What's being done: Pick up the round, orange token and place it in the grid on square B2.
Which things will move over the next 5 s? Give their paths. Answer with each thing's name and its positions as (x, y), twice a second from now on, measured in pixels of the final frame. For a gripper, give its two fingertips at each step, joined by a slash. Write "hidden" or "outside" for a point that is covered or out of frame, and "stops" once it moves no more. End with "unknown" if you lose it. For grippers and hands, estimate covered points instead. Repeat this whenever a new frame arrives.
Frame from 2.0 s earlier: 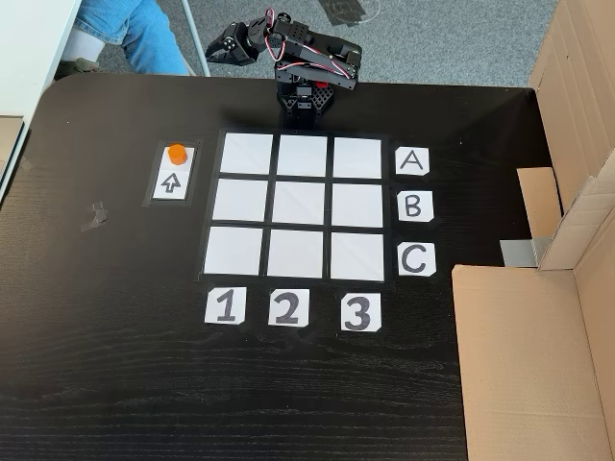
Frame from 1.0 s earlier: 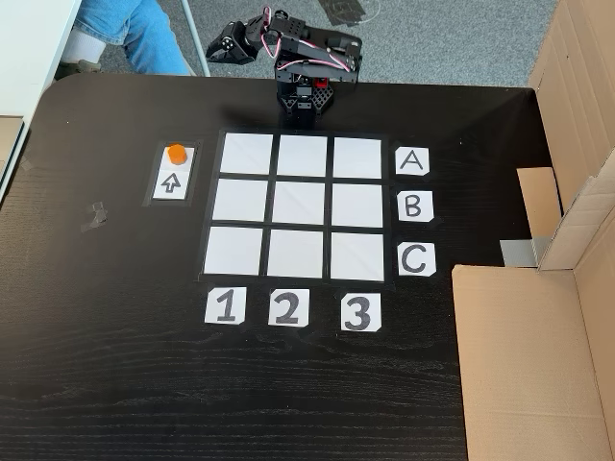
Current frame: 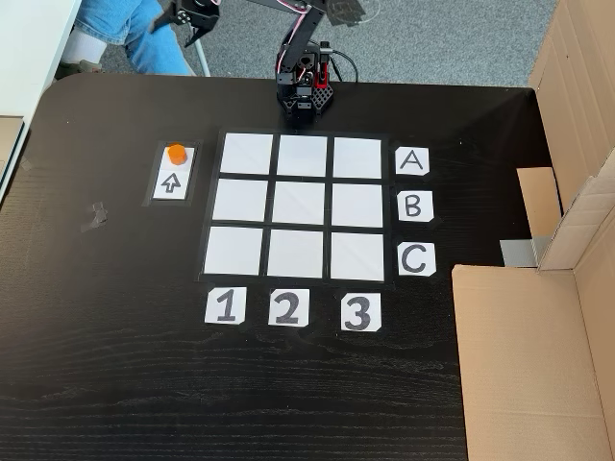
round orange token: (177, 154) (177, 154) (177, 154) (177, 154) (177, 154) (177, 154) (177, 154) (177, 153) (178, 150) (182, 138) (222, 138)
gripper: (182, 45)/(149, 36) (167, 50)/(106, 49) (170, 77)/(116, 98) (177, 102)/(135, 138) (183, 123)/(148, 166) (180, 131)/(144, 174) (180, 136)/(146, 179) (183, 149)/(166, 172) (183, 150)/(176, 160) (181, 135)/(176, 143) (225, 135)/(225, 141)

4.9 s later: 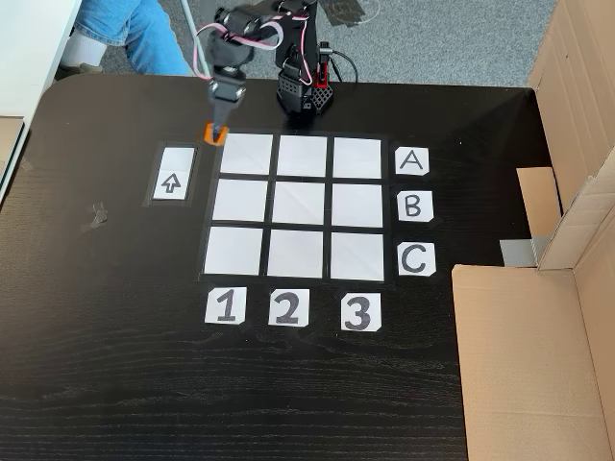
round orange token: (216, 134) (244, 152) (273, 170) (298, 188) (298, 195) stops
gripper: (215, 136)/(215, 143) (271, 150)/(275, 157) (284, 169)/(288, 178) (295, 185)/(298, 195) (296, 192)/(299, 202) (296, 194)/(302, 216) (291, 179)/(299, 222) (239, 139)/(218, 145) (190, 57)/(188, 55) (203, 54)/(203, 54) (203, 54)/(203, 54)

